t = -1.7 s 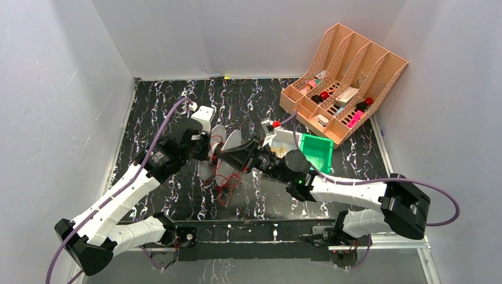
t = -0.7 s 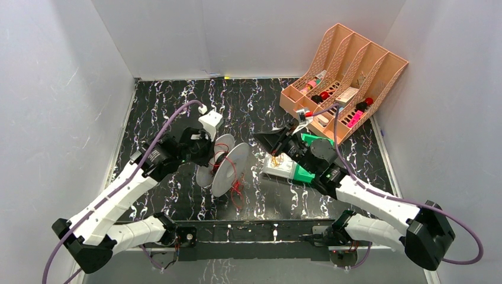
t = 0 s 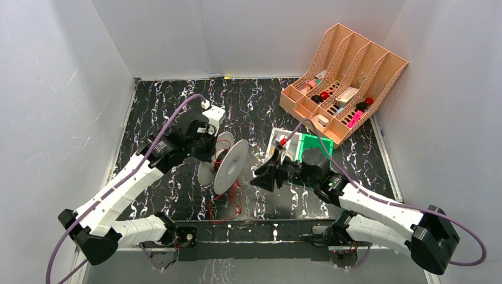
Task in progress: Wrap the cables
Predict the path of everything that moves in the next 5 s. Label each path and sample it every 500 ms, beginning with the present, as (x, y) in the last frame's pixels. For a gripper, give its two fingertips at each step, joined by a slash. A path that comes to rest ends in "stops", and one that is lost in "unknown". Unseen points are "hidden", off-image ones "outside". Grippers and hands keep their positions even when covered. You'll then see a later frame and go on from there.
white cable spool: (224, 162) (222, 157) (220, 152) (220, 149) (217, 150) (213, 155) (213, 163) (218, 171) (225, 161) (226, 146) (230, 132)
thin red cable: (224, 185) (223, 181) (222, 178) (222, 175) (219, 173) (220, 171) (225, 165) (229, 157) (236, 156) (234, 156) (234, 149)
robot's left gripper: (214, 151)/(215, 151) (211, 143)/(212, 143) (209, 139)/(209, 139) (208, 139)/(209, 139) (208, 139)/(209, 139) (204, 139)/(205, 139) (202, 147)/(203, 148) (206, 156)/(207, 157) (213, 159)/(214, 160) (212, 145)/(212, 145) (210, 132)/(211, 132)
robot's right gripper: (250, 181)/(254, 172) (244, 207)/(247, 196) (239, 219)/(237, 203) (232, 215)/(229, 203) (228, 211)/(227, 207) (225, 206)/(225, 206) (229, 180)/(229, 180) (246, 137)/(246, 137) (273, 123)/(273, 123) (270, 138)/(270, 138) (255, 155)/(256, 155)

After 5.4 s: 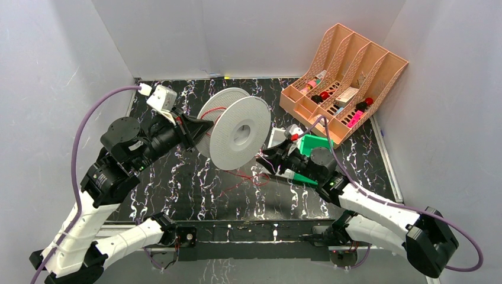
white cable spool: (233, 128) (232, 125) (232, 124) (229, 123) (212, 108) (204, 101) (207, 107) (211, 127) (216, 146) (222, 156) (228, 159)
thin red cable: (237, 149) (239, 144) (238, 145) (236, 144) (227, 134) (219, 141) (216, 147) (217, 155) (220, 153) (225, 153) (233, 157)
robot's left gripper: (212, 120)/(213, 121) (211, 117)/(212, 117) (211, 117)/(212, 117) (208, 115)/(208, 115) (191, 104)/(191, 104) (187, 100)/(188, 100) (195, 106)/(196, 106) (202, 124)/(203, 124) (209, 140)/(210, 140) (213, 151)/(214, 152) (216, 157)/(216, 157)
robot's right gripper: (256, 158)/(262, 150) (265, 170)/(273, 163) (262, 179)/(270, 171) (258, 174)/(259, 172) (252, 182)/(252, 182) (241, 208)/(241, 208) (227, 221)/(227, 221) (222, 194)/(222, 194) (236, 151)/(236, 151) (261, 124)/(261, 124) (276, 137)/(276, 137)

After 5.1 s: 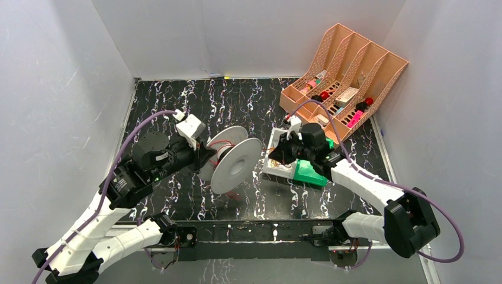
white cable spool: (230, 159) (228, 151) (228, 144) (229, 138) (228, 137) stops
thin red cable: (235, 158) (230, 158) (229, 155) (230, 151) (230, 149) stops
robot's left gripper: (216, 149)/(216, 149) (212, 138)/(213, 138) (213, 133)/(214, 134) (211, 128)/(212, 128) (210, 126)/(210, 127) stops
robot's right gripper: (270, 155)/(270, 155) (253, 179)/(253, 179) (246, 181)/(247, 180) (248, 186)/(251, 185) (256, 174)/(262, 171) (262, 151)/(270, 151) (259, 149)/(265, 155) (250, 151)/(254, 159) (245, 151)/(249, 160) stops

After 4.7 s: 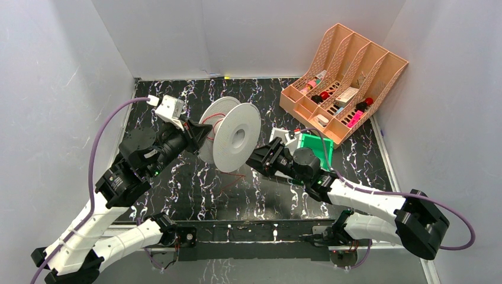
white cable spool: (229, 134) (229, 134) (229, 134) (227, 132) (223, 129) (222, 139) (222, 152) (226, 163) (231, 169) (236, 170) (241, 169)
thin red cable: (230, 146) (230, 146) (230, 146) (228, 147) (223, 148) (222, 153) (224, 158) (230, 160) (234, 164) (237, 168) (241, 169)
robot's left gripper: (211, 124)/(212, 124) (211, 123)/(212, 124) (211, 124)/(212, 124) (210, 122)/(211, 122) (208, 119)/(209, 119) (211, 129)/(211, 129) (217, 143)/(218, 144) (220, 152)/(221, 153) (222, 157)/(223, 158) (226, 156)/(226, 156) (231, 148)/(231, 149)
robot's right gripper: (243, 153)/(246, 161) (244, 153)/(247, 161) (245, 156)/(245, 156) (243, 170)/(243, 170) (225, 193)/(225, 193) (217, 186)/(217, 186) (222, 156)/(222, 156) (254, 130)/(254, 130) (266, 161)/(266, 161) (262, 179)/(262, 179) (254, 184)/(254, 184)

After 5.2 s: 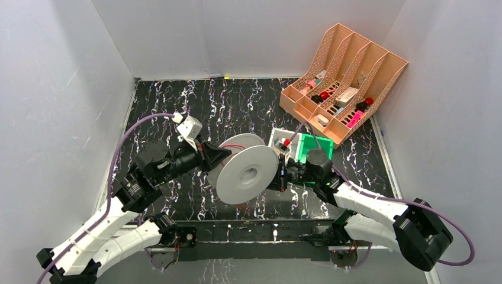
white cable spool: (242, 169) (242, 166) (235, 156) (223, 143) (212, 134) (209, 134) (206, 136) (205, 134) (205, 134) (204, 134) (211, 133)
thin red cable: (242, 170) (241, 169) (234, 163) (223, 156) (211, 151) (207, 151) (205, 151) (205, 150) (205, 150) (205, 150) (209, 151)
robot's left gripper: (231, 148)/(231, 149) (232, 148)/(232, 149) (222, 138)/(222, 138) (211, 126)/(212, 126) (204, 118)/(205, 119) (209, 121)/(210, 122) (215, 121)/(215, 122) (217, 126)/(217, 127) (217, 126)/(223, 132) (214, 126)/(228, 135) (223, 130)/(240, 139)
robot's right gripper: (254, 184)/(254, 184) (256, 184)/(256, 183) (259, 183)/(263, 177) (270, 166)/(285, 159) (281, 160)/(300, 158) (285, 160)/(307, 160) (296, 161)/(319, 167) (298, 160)/(320, 168) (301, 163)/(323, 171) (304, 165)/(326, 174) (302, 169)/(325, 178)

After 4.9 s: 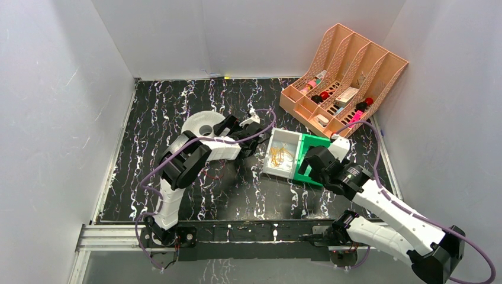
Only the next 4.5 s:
white cable spool: (206, 133) (221, 133) (224, 134) (224, 134) (226, 134) (224, 135) (209, 135) stops
thin red cable: (206, 150) (217, 153) (219, 155) (219, 155) (219, 156) (219, 157) (207, 159) stops
robot's left gripper: (215, 127)/(230, 136) (227, 131)/(245, 141) (230, 131)/(249, 140) (236, 126)/(256, 135) (257, 119)/(276, 127) (249, 128)/(268, 132) (235, 135)/(254, 137) (235, 126)/(255, 129) (215, 120)/(238, 125) (196, 125)/(220, 130)
robot's right gripper: (304, 167)/(326, 175) (300, 168)/(323, 176) (299, 169)/(322, 176) (298, 168)/(321, 175) (298, 167)/(321, 174) (298, 167)/(321, 174) (295, 171)/(318, 176) (292, 166)/(316, 170) (289, 151)/(314, 152) (292, 139)/(316, 138)

